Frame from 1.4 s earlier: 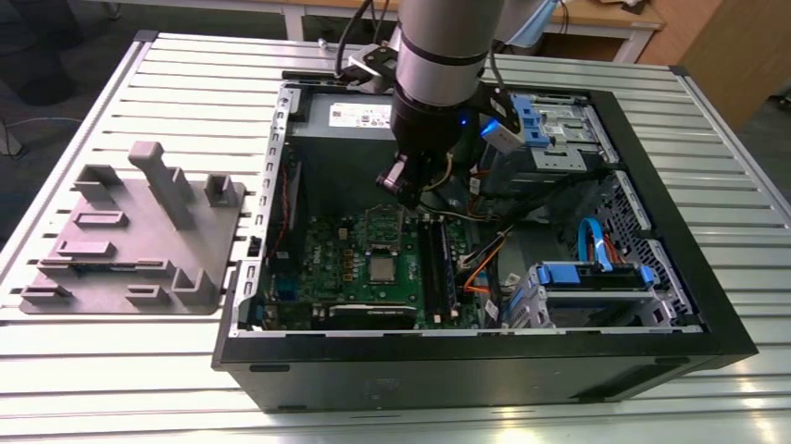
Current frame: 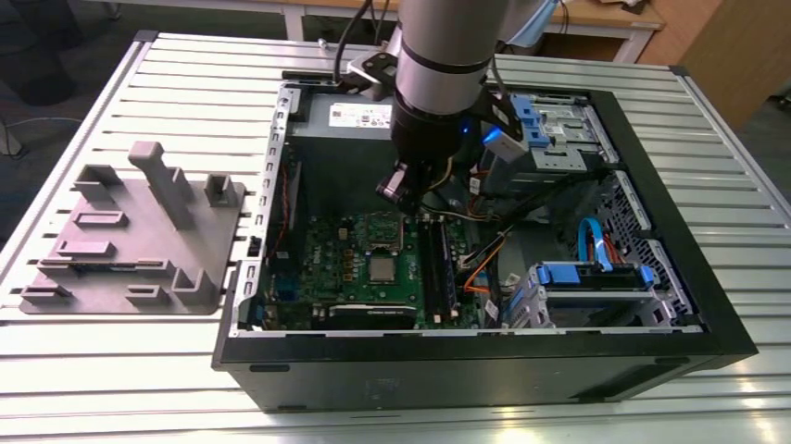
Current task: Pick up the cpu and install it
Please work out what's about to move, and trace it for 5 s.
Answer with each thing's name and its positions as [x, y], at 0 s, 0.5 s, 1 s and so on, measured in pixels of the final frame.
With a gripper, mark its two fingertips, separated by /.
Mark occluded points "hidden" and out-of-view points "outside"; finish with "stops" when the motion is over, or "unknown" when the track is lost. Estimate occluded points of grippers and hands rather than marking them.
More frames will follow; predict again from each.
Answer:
metal CPU socket load plate: [382, 232] [381, 236] [381, 239] [381, 248] [382, 264] stops
gripper: [412, 220]/[412, 220] [412, 225]/[412, 225] [413, 231]/[412, 231] [413, 236]/[413, 237] stops

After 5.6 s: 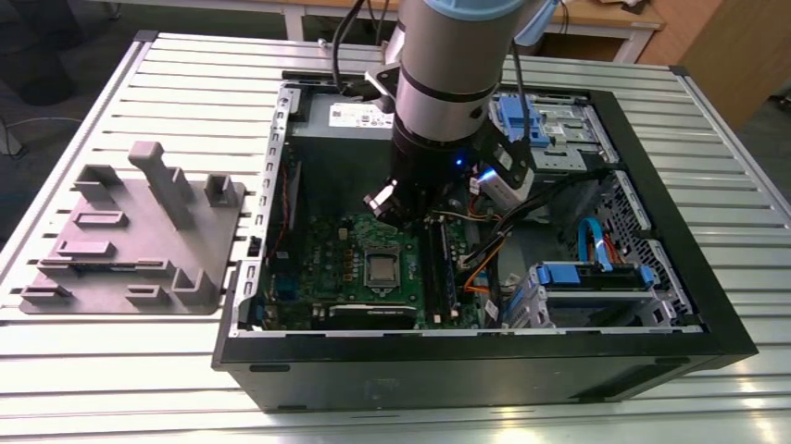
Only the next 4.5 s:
gripper: [414, 240]/[413, 240] [414, 239]/[413, 240] [414, 238]/[414, 238] [415, 236]/[414, 236] [415, 236]/[414, 236] [414, 231]/[414, 231] [413, 225]/[413, 225] [413, 219]/[412, 219] [412, 212]/[411, 212] [412, 211]/[411, 211]

